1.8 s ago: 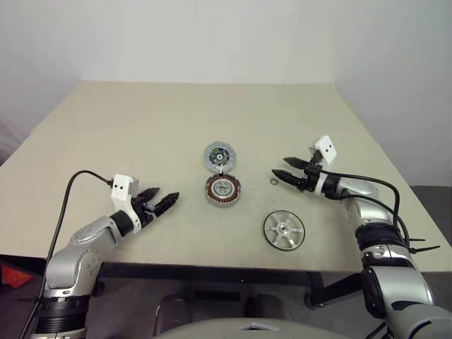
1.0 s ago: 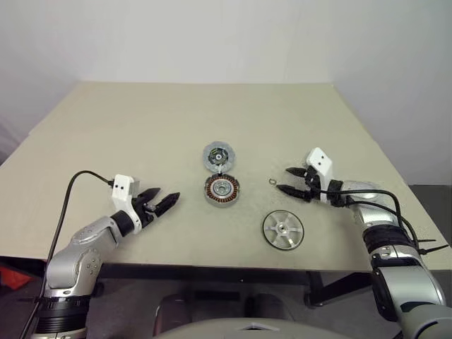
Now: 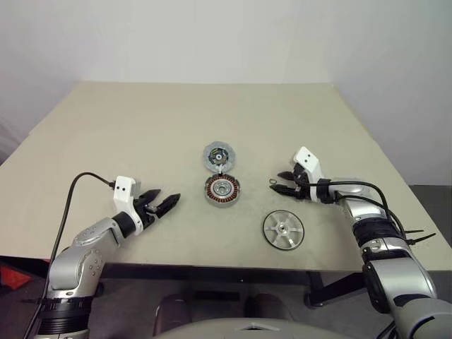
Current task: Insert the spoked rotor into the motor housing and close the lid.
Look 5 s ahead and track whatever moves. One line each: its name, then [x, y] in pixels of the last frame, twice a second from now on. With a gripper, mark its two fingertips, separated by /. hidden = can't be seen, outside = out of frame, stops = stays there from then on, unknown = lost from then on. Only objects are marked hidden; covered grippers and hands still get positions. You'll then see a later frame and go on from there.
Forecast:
small metal washer: [273, 182] [272, 182] [257, 182] [242, 182] [228, 184] [221, 187] stops
right gripper: [269, 186]/[277, 174] [270, 184]/[273, 179] [255, 185]/[258, 178] [239, 185]/[243, 177] [226, 187]/[229, 180] [219, 191]/[222, 183] [220, 192]/[223, 183] [220, 194]/[224, 179] [220, 194]/[224, 176] [220, 188]/[223, 177] [220, 183]/[223, 177]

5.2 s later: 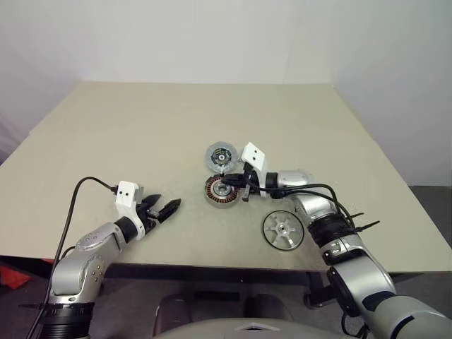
right gripper: [220, 181]/[222, 177] [222, 183]/[224, 179] [218, 175]/[220, 172] [221, 182]/[223, 179] [222, 182]/[224, 179] [221, 183]/[223, 179] [250, 169]/[252, 166] [295, 186]/[299, 180] [314, 221]/[316, 214] [316, 235]/[317, 230] [312, 241]/[312, 235]

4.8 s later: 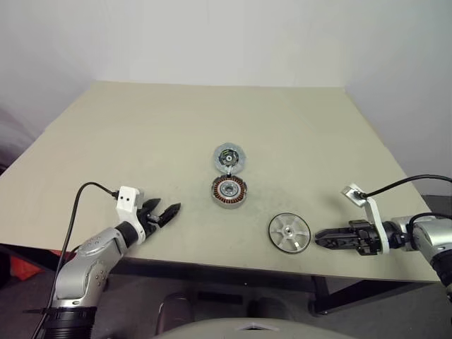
silver spoked rotor: [290, 234] [288, 232] [278, 222] [254, 197] [229, 172] [217, 177] [219, 182] [221, 184] [221, 186] stops
motor housing with copper coils: [230, 192] [228, 192] [227, 192] [225, 192] [223, 193] [222, 192] stops
grey motor lid with circuit board: [230, 158] [228, 159] [227, 159] [224, 158] [222, 158] [221, 157] stops
right gripper: [315, 242]/[314, 236] [308, 240]/[309, 233] [295, 229]/[294, 225] [270, 204]/[268, 201] [244, 180]/[243, 177] [231, 183]/[230, 180] [232, 187]/[231, 184] [235, 190]/[233, 187] [234, 190]/[232, 188] [234, 190]/[232, 188] [234, 187]/[232, 184]

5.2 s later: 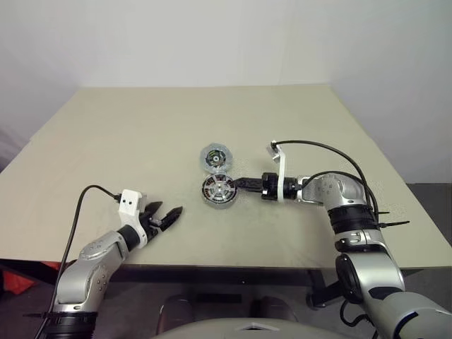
right gripper: [234, 184]/[232, 182] [232, 179]/[232, 177] [223, 177]/[224, 174] [220, 184]/[221, 182] [215, 179]/[216, 177] [210, 188]/[211, 186] [214, 178]/[216, 176] [227, 158]/[229, 156] [236, 163]/[236, 158] [248, 173]/[245, 161] [247, 195]/[240, 182]

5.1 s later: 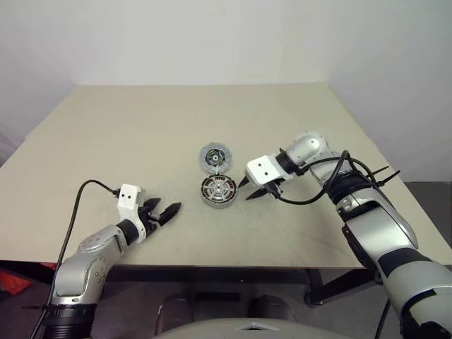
silver spoked rotor: [218, 189] [217, 189] [216, 189] [213, 188] [216, 188] [218, 187] [216, 186] [209, 183] [207, 184] [205, 186] [204, 188]
motor housing with copper coils: [218, 192] [217, 192] [216, 191] [213, 191] [215, 191] [218, 191] [215, 189] [210, 187] [207, 187] [205, 189] [204, 190]
grey motor lid with circuit board: [215, 159] [215, 159] [213, 158] [212, 159] [225, 163] [237, 167] [243, 172] [245, 178] [245, 179] [243, 181] [241, 182]
left gripper: [161, 198]/[182, 202] [161, 197]/[181, 201] [160, 197]/[180, 201] [158, 198]/[178, 201] [158, 198]/[178, 201] [158, 198]/[179, 201] [152, 193]/[174, 196] [142, 184]/[165, 187] [138, 176]/[162, 179] [141, 175]/[164, 179] [143, 175]/[166, 179]
right gripper: [246, 200]/[238, 187] [237, 203]/[230, 190] [234, 202]/[227, 189] [231, 204]/[224, 192] [228, 204]/[224, 194] [226, 203]/[225, 197] [218, 200]/[217, 194] [203, 193]/[204, 189] [193, 189]/[194, 185] [183, 183]/[184, 180] [172, 178]/[174, 175]

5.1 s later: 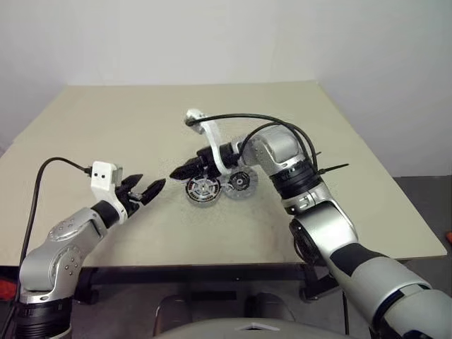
grey motor lid with circuit board: [240, 182] [241, 180] [240, 178] [239, 176] [222, 168] [206, 176] [205, 182] stops
left gripper: [143, 174]/[166, 179] [155, 176]/[176, 181] [159, 177]/[180, 182] [163, 177]/[184, 184] [163, 177]/[183, 184] [160, 178]/[181, 184] [157, 178]/[178, 184] [154, 181]/[175, 187] [151, 182]/[172, 188] [148, 182]/[169, 188] [145, 182]/[166, 187]
right gripper: [169, 177]/[172, 174] [196, 168]/[198, 166] [221, 177]/[222, 174] [245, 186]/[246, 182] [224, 177]/[226, 174] [208, 178]/[210, 175] [202, 185]/[204, 182] [192, 182]/[202, 167] [188, 182]/[201, 159] [191, 184]/[203, 163] [195, 186]/[205, 167]

